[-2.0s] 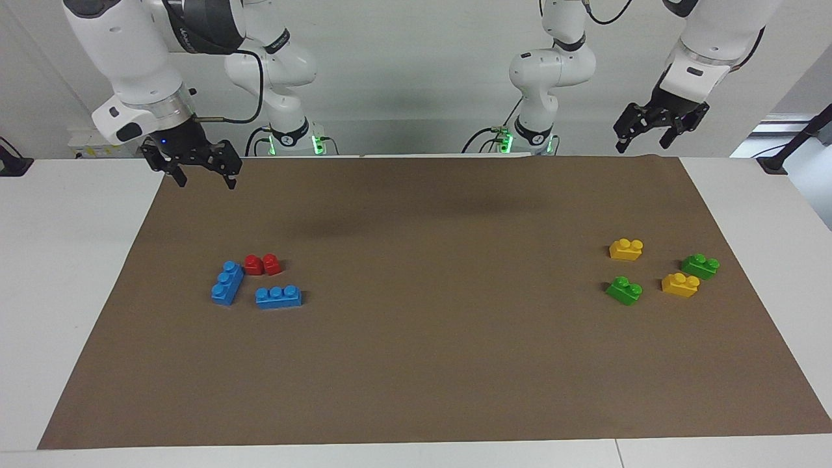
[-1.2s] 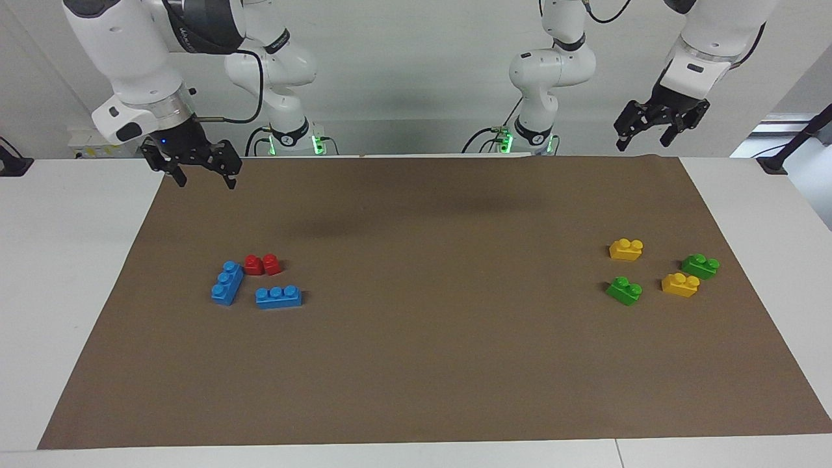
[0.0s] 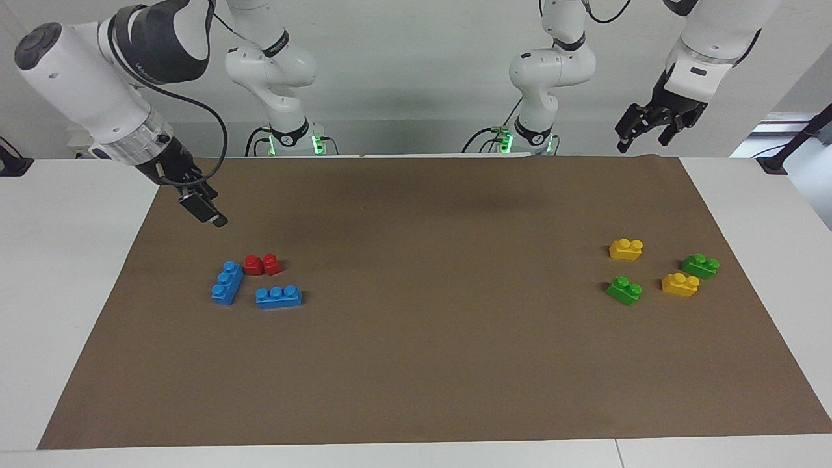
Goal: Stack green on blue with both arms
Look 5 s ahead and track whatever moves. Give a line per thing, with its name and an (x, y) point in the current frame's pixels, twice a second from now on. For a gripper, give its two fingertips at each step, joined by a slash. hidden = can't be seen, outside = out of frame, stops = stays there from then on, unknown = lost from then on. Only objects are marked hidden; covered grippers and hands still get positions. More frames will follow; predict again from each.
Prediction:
robot's left gripper: (625, 149)/(663, 142) (626, 161)/(652, 145) (628, 184)/(641, 162) (633, 215)/(641, 190) (625, 251)/(634, 225) (631, 269)/(640, 243) (636, 294)/(644, 267) (633, 304)/(642, 277) (629, 307)/(637, 280) (627, 306)/(634, 284) (629, 302)/(632, 292)
robot's right gripper: (216, 199)/(224, 224) (236, 222)/(237, 252) (242, 247)/(242, 279) (250, 261)/(251, 293) (256, 263)/(258, 295) (254, 276)/(252, 308) (262, 277)/(259, 310) (264, 283)/(261, 314) (266, 285)/(262, 316) (268, 289)/(263, 316) (277, 296)/(277, 309)

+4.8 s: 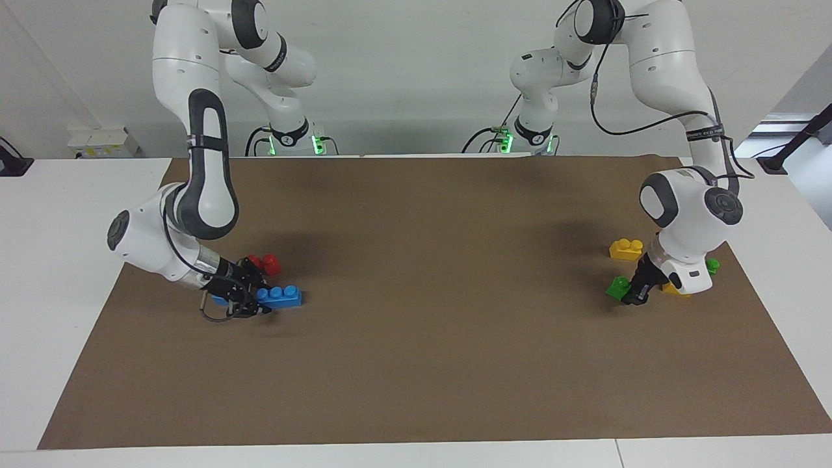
long blue brick: (278, 298) (281, 298) (296, 289) (384, 245) (433, 237) (443, 235) (445, 237) (443, 241) stops
small green brick: (621, 289) (625, 287) (630, 278) (624, 260) (604, 244) (564, 232) (527, 224) (494, 218) (465, 219) (456, 227) (451, 232)
robot's left gripper: (628, 303)/(632, 290) (629, 302)/(632, 292) (638, 289)/(641, 279) (633, 273)/(634, 261) (617, 254)/(614, 242) (573, 241)/(569, 229) (536, 234)/(532, 222) (501, 228)/(498, 218) (475, 229)/(472, 219) (466, 238)/(464, 228) (460, 241)/(458, 231)
robot's right gripper: (272, 293)/(269, 313) (277, 297)/(277, 309) (289, 287)/(288, 299) (378, 238)/(380, 250) (427, 233)/(429, 245) (437, 232)/(439, 242) (443, 231)/(445, 242) (438, 239)/(439, 249) stops

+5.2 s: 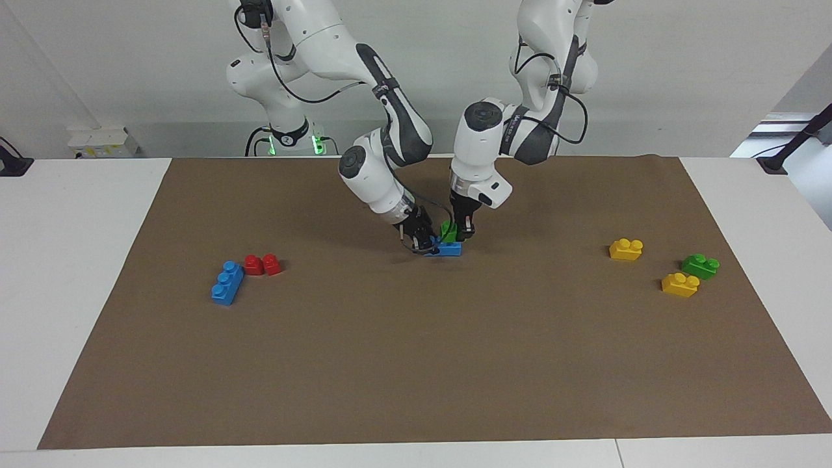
robot's left gripper: (460, 242)/(458, 232) (456, 246)/(454, 236) (457, 249)/(454, 237) (476, 249)/(469, 222) (491, 237)/(483, 211) (497, 240)/(494, 213) (529, 248)/(536, 221) (573, 239)/(590, 214) (606, 225)/(629, 203) (622, 211)/(656, 197) (628, 190)/(668, 180)
robot's right gripper: (437, 243)/(438, 253) (437, 243)/(438, 253) (437, 242)/(437, 255) (434, 241)/(434, 261) (420, 239)/(418, 264) (379, 235)/(379, 260) (302, 217)/(319, 239) (245, 189)/(285, 192) (208, 174)/(253, 173) (186, 177)/(232, 177) (181, 177)/(227, 178)

